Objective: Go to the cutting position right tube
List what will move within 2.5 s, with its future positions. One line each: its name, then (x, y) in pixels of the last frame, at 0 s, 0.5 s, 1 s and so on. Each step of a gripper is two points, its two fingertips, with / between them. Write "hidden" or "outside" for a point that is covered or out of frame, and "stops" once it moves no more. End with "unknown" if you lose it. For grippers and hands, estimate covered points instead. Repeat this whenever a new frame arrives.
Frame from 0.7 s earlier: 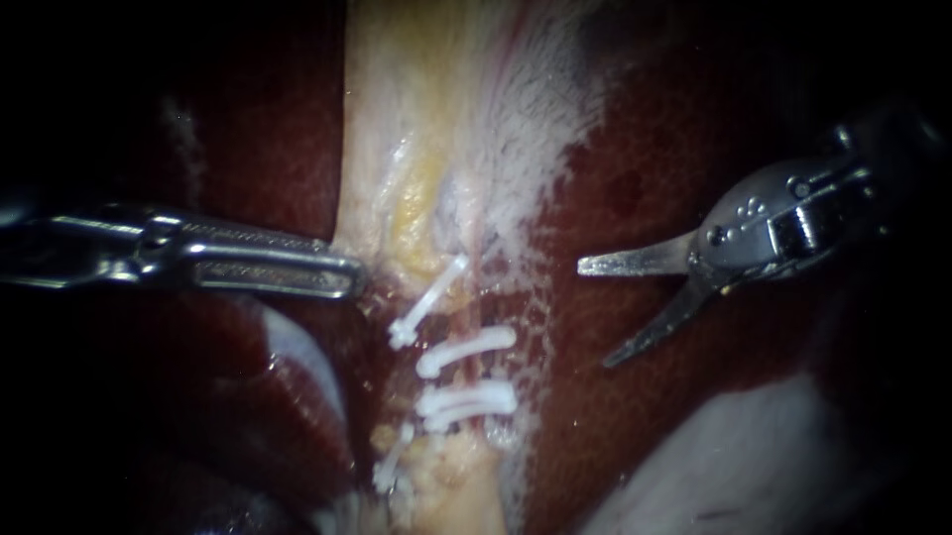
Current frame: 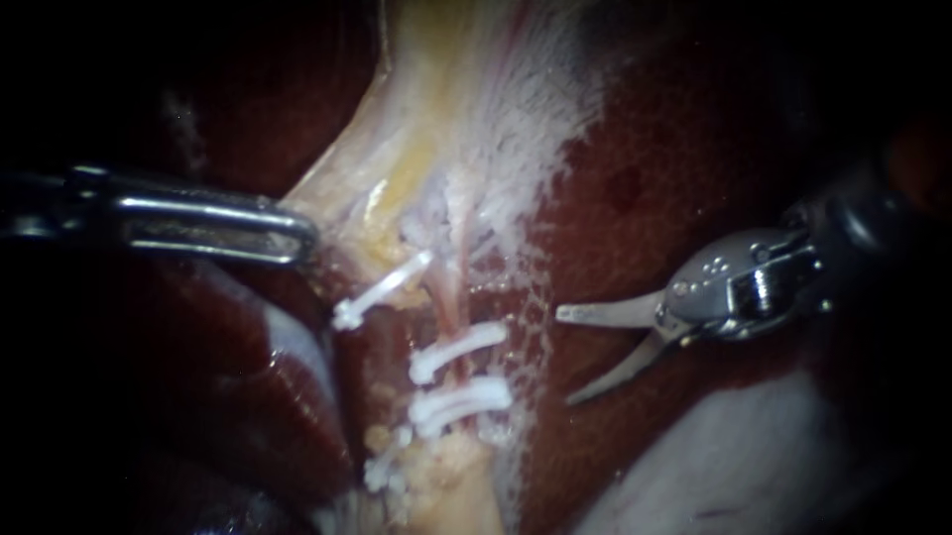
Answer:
white surgical clip: (382, 291) (374, 291) (365, 291) stops
white surgical clip: (457, 348) (448, 351) (440, 355) (434, 359) (439, 361) (443, 363)
pair of white surgical clips: (458, 403) (451, 409) (443, 415) (438, 420) (443, 419) (448, 418)
left gripper: (317, 235)/(311, 254) (307, 233)/(301, 253) (298, 231)/(292, 251) stops
right gripper: (558, 314)/(567, 401) (515, 333)/(521, 402) (473, 353)/(475, 403) (437, 371)/(437, 404) (427, 384)/(427, 403) (416, 397)/(416, 403)

